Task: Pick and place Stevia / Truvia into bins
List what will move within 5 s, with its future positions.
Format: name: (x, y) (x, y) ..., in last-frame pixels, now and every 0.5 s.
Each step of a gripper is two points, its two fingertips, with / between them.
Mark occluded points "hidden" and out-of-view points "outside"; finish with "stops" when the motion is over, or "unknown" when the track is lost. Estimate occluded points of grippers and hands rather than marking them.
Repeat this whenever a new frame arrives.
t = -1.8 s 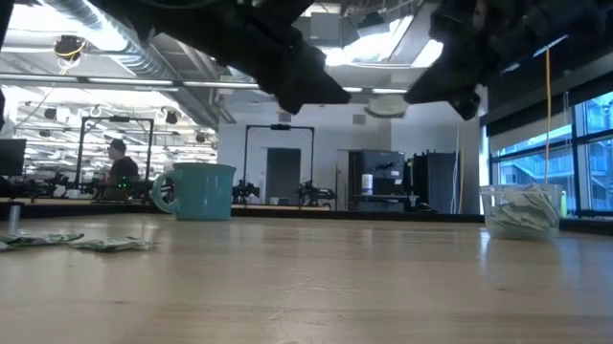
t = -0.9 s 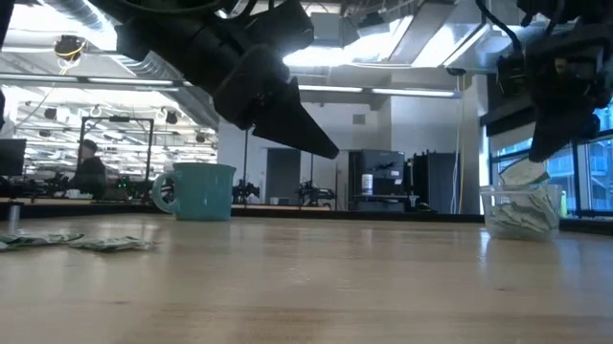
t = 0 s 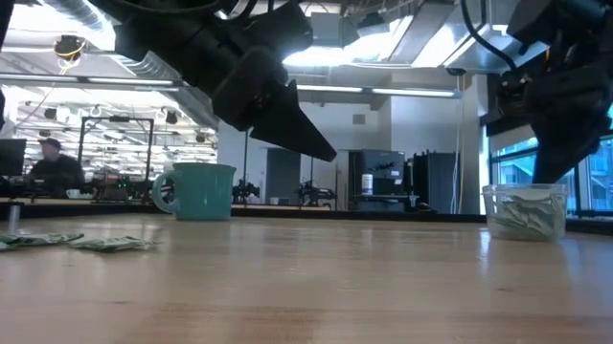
green and white sweetener packet: (113, 245) (113, 245) (113, 245) (117, 242) (123, 237) (193, 188) (306, 110) (359, 73) (370, 58) (373, 52) (379, 53)
robot's left gripper: (331, 155)/(332, 156) (230, 149)/(228, 147) (131, 217)/(123, 217) (126, 247)/(117, 248) (124, 249)/(118, 250) (175, 205)/(175, 205) (345, 81)/(344, 81) (357, 86)/(357, 86) (368, 68)/(368, 68) (374, 57)/(374, 57) (369, 74)/(369, 70)
robot's right gripper: (537, 186)/(539, 188) (496, 146)/(497, 153) (477, 130)/(477, 139) (477, 130)/(477, 139) (477, 130)/(477, 139) (457, 100)/(454, 112) (450, 19)/(428, 30) (411, 9)/(390, 18) (392, 23)/(374, 31) (388, 25)/(377, 31) (384, 28)/(384, 28)

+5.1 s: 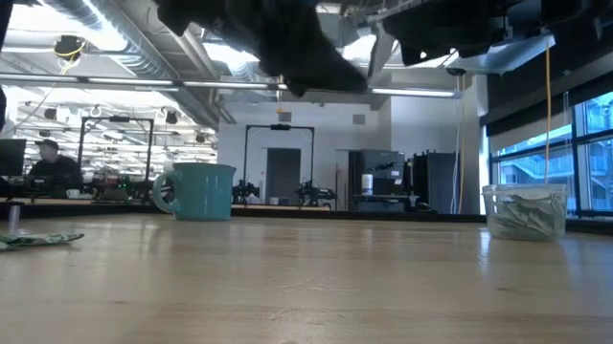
green and white sweetener packet: (380, 54) (485, 131) (517, 173) (527, 187) stops
green and white sweetener packet: (42, 239) (42, 239) (42, 239) (42, 239) (42, 239) (42, 239) (42, 239) (41, 239) (39, 237) (197, 155) (361, 29)
robot's left gripper: (363, 87)/(363, 82) (297, 160)/(295, 157) (297, 159)/(296, 157) (297, 160)/(295, 158) (258, 160)/(255, 157) (96, 177)/(86, 174) (68, 221)/(58, 222) (56, 241)/(51, 242) (53, 240)/(53, 240) (228, 134)/(228, 134) outside
robot's right gripper: (387, 24)/(387, 24) (471, 111)/(471, 111) (508, 168)/(508, 168) (507, 183)/(507, 183) (495, 157)/(496, 162) (473, 143)/(474, 147) (466, 139)/(468, 144) (466, 139)/(468, 144) (465, 138)/(467, 143) (441, 98)/(434, 105) (460, 23)/(438, 35)

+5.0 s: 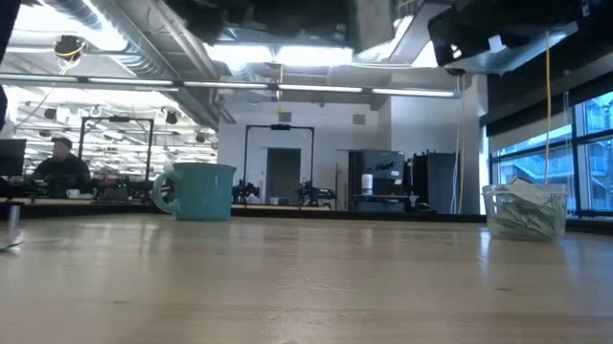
green and white sweetener packet: (372, 21) (391, 28) (408, 32) (413, 28) (441, 64) (475, 110) (509, 156) (517, 178) (520, 183) (526, 188) (530, 191)
robot's left gripper: outside (404, 2)/(404, 2) outside (417, 4)/(416, 3) (376, 87)/(367, 84) (303, 164)/(295, 161) (303, 162)/(295, 158) (300, 160)/(291, 157) (300, 161)/(291, 157) (300, 161)/(291, 157) (261, 183)/(250, 181)
robot's right gripper: (459, 19)/(437, 31) (434, 28)/(412, 40) (436, 31)/(413, 45) (425, 40)/(423, 41) (459, 100)/(458, 100) (555, 126)/(554, 128) (533, 155)/(532, 156) (531, 177)/(530, 178) (531, 177)/(530, 180) (517, 177)/(515, 179) (482, 144)/(480, 146)

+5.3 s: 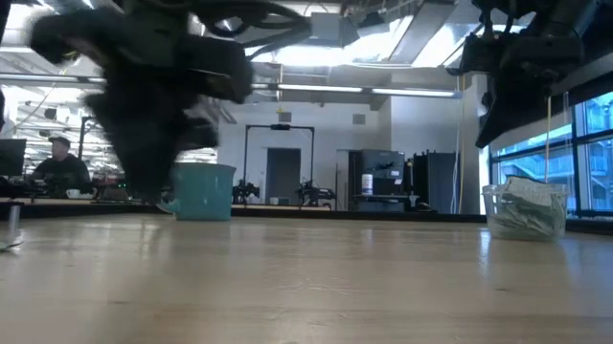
green and white sweetener packet: (2, 247) (2, 247) (2, 247) (2, 247) (36, 228) (252, 165) (326, 109) (329, 98) (328, 96) (329, 93) (331, 89)
robot's left gripper: (154, 200)/(140, 195) (31, 208)/(1, 206) outside outside (68, 230)/(67, 231) (296, 144)/(296, 144) (347, 83)/(347, 83) (333, 82)/(333, 82) (335, 78)/(335, 78) (335, 77)/(335, 77) (337, 72)/(337, 72)
robot's right gripper: (482, 143)/(479, 145) (479, 141)/(477, 144) (477, 140)/(476, 143) (477, 140)/(476, 143) (477, 140)/(475, 143) (438, 108)/(437, 112) (397, 106)/(395, 111) (351, 85)/(354, 96) (345, 79)/(348, 89) (342, 72)/(345, 83) (342, 72)/(345, 83)

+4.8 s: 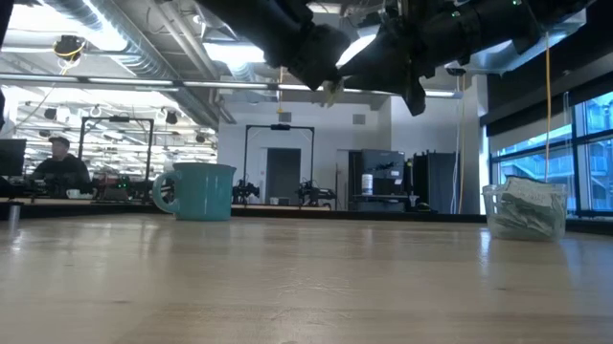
green and white sweetener packet: (329, 92) (334, 85) (340, 82) (374, 91) (427, 108) (473, 131) (507, 161) (527, 182) (525, 185) (523, 188) (521, 189)
robot's left gripper: (336, 75)/(336, 75) (336, 70)/(336, 70) (344, 63)/(344, 63) (344, 63)/(344, 63) (311, 63)/(320, 71) (328, 133)/(330, 136) (306, 163)/(301, 161) (301, 166)/(296, 165) (299, 168)/(294, 166) (299, 168)/(294, 166) (269, 184)/(263, 184)
robot's right gripper: (342, 72)/(345, 83) (343, 73)/(346, 84) (343, 73)/(346, 84) (346, 84)/(346, 85) (373, 101)/(373, 101) (517, 130)/(517, 130) (533, 157)/(532, 157) (538, 184)/(537, 185) (529, 187)/(527, 187) (522, 185)/(519, 185) (534, 188)/(532, 188)

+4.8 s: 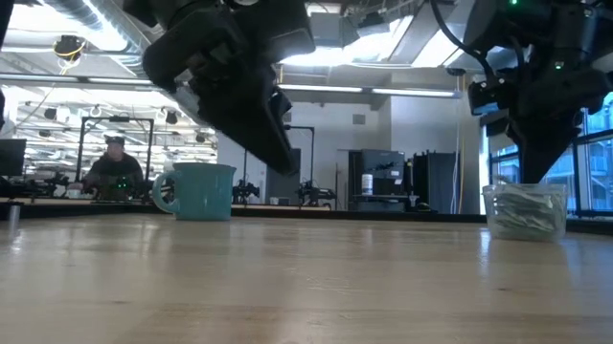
green and white sweetener packet: hidden hidden hidden hidden hidden hidden (105, 189) (343, 21) (353, 9) (357, 5) (360, 4)
robot's left gripper: (293, 171)/(288, 170) (192, 190)/(184, 189) outside outside outside outside (162, 200)/(162, 200) outside outside outside outside
robot's right gripper: (527, 186)/(524, 186) (527, 187)/(525, 186) (520, 186)/(520, 185) (521, 186)/(520, 185) (520, 186)/(520, 185) (512, 175)/(513, 176) (446, 114)/(443, 122) (416, 56)/(407, 68) (385, 10)/(367, 29) outside/(371, 2) outside

